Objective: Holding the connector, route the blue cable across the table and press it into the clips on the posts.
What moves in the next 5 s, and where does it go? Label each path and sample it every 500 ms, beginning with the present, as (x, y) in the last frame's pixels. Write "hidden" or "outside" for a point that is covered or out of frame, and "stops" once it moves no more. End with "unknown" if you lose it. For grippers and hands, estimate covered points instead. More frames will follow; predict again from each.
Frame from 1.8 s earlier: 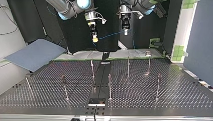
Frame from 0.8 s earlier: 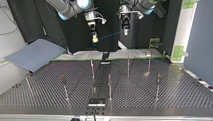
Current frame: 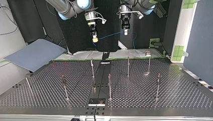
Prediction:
robot's right gripper: (96, 40) (96, 40) (96, 40) (96, 40) (96, 40) (96, 40) (96, 40) (98, 35) (98, 35) (98, 35) (100, 38)

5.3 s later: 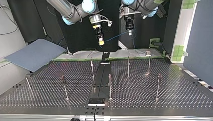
blue cable: (128, 35) (130, 39) (133, 42) (135, 44) (138, 46) (140, 50) (142, 55) (145, 60) (150, 64) (151, 66) (152, 69)
robot's left gripper: (130, 35) (135, 40) (143, 43) (150, 44) (153, 49) (159, 54) (162, 61) (166, 64) (168, 68) (172, 73) (177, 78)
robot's right gripper: (102, 43) (105, 51) (108, 53) (112, 52) (117, 54) (120, 57) (123, 60) (126, 65) (131, 69) (136, 72) (138, 77)

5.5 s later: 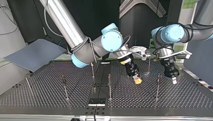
blue cable: (154, 72) (153, 74) (153, 76) (152, 77) (151, 76) stops
robot's left gripper: (175, 83) (171, 86) (173, 86) (175, 83) (172, 80) (168, 68) (161, 64) (154, 69) (150, 76) (146, 79) (143, 82)
robot's right gripper: (138, 78) (136, 79) (132, 81) (130, 83) (128, 85) (126, 85) (125, 85) stops

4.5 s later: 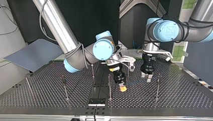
blue cable: (149, 76) (149, 76) (149, 75) (150, 70) (150, 65) (150, 60) (149, 58) (147, 59) (146, 59) stops
robot's left gripper: (146, 79) (143, 82) (145, 81) (147, 77) (145, 70) (143, 62) (140, 56) (137, 60) (138, 59) (137, 60) (138, 63)
robot's right gripper: (124, 86) (124, 86) (124, 86) (125, 83) (123, 76) (121, 69) (122, 61) (119, 54) (115, 54) (115, 56) (114, 58)

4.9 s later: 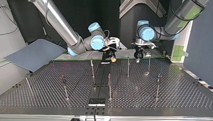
robot's left gripper: (138, 62) (139, 66) (139, 70) (140, 67) (139, 60) (136, 54) (125, 51) (118, 55) (118, 59) (117, 64) (119, 65)
robot's right gripper: (114, 58) (112, 60) (108, 63) (107, 64) (107, 65) (108, 64) (107, 65) stops

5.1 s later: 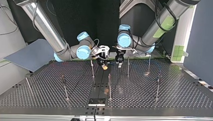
blue cable: (142, 63) (142, 63) (142, 63) (141, 63) (141, 64) (139, 66) (136, 68) (135, 69) (134, 70) (132, 73) (130, 76)
robot's left gripper: (118, 65) (118, 64) (118, 64) (122, 63) (122, 63) (120, 67) (120, 75) (119, 76) (120, 79) (121, 85) (120, 87)
robot's right gripper: (106, 65) (106, 65) (107, 66) (105, 68) (101, 67) (98, 71) (93, 74) (94, 73) (93, 74) (91, 77) (85, 80)

